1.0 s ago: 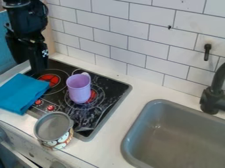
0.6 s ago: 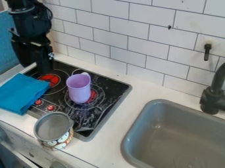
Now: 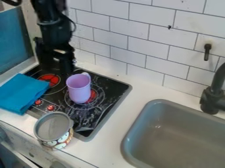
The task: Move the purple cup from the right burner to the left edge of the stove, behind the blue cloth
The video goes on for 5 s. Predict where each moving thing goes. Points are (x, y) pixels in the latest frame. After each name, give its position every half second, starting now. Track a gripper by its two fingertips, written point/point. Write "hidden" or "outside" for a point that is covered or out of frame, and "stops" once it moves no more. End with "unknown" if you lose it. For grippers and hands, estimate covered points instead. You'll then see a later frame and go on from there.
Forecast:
purple cup: (79, 88) (79, 88) (79, 88) (79, 89) (72, 80) (57, 54) (40, 50) (37, 58) (42, 62) (41, 63) (41, 68)
black robot gripper: (46, 69)/(66, 75) (57, 73)/(76, 82) (61, 80)/(79, 87) (64, 88)/(78, 91) (60, 81)/(66, 83) (44, 57)/(50, 58) (28, 52)/(34, 53) (25, 60)/(31, 61) (30, 64)/(37, 65) (28, 63)/(38, 65) (20, 62)/(40, 66)

